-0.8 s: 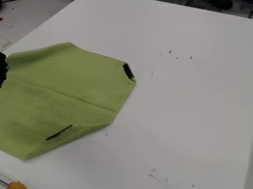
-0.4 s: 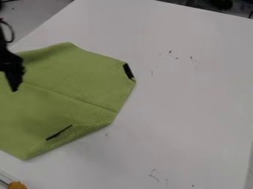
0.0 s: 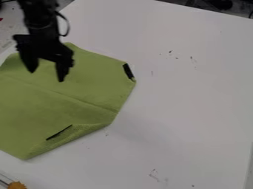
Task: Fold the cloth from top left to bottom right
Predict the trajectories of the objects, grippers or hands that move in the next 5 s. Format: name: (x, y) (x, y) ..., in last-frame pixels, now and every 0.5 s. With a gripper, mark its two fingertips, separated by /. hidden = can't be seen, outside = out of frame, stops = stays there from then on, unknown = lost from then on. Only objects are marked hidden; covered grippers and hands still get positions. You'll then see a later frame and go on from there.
green cloth: (55, 96) (55, 96) (55, 96) (56, 96) (59, 95) (59, 98) (50, 98) (38, 97) (30, 97) (24, 100) (23, 101)
black robot gripper: (32, 73)/(61, 82) (91, 64)/(117, 73) (117, 65)/(142, 71) (118, 71)/(139, 75) (122, 74)/(133, 78) (123, 73)/(127, 75) (86, 56)/(89, 58) (34, 68)/(37, 69) (11, 86)/(15, 87) (2, 89)/(3, 90) outside

